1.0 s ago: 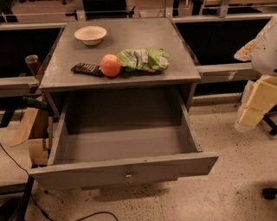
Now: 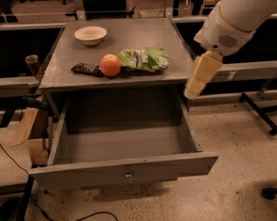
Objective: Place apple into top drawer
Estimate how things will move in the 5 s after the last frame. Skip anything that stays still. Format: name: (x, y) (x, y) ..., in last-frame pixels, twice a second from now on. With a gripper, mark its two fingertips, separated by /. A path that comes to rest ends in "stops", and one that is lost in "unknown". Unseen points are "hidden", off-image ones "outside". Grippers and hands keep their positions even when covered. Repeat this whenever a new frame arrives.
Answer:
robot gripper: (190, 97)/(187, 92) (167, 88)/(165, 84) (160, 85)/(158, 81) (143, 78)/(142, 75) (125, 72)/(125, 68) (112, 70)/(112, 65) (108, 74)/(108, 68) (103, 79)/(103, 72) (96, 84)/(96, 76) (100, 86)/(100, 76) (104, 85)/(105, 72)

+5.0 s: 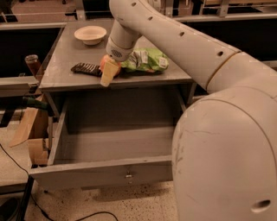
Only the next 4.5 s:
red apple: (110, 66) (110, 67) (111, 66) (128, 71) (137, 82) (142, 97) (148, 111) (145, 119) (145, 128) (146, 131)
robot gripper: (104, 85)/(105, 72) (108, 80)/(109, 69) (109, 79)/(109, 68) (127, 85)/(125, 74) (137, 95)/(134, 85) (142, 109)/(139, 98) (148, 122)/(145, 112) (145, 129)/(143, 120) (145, 138)/(143, 129) (146, 142)/(143, 132)

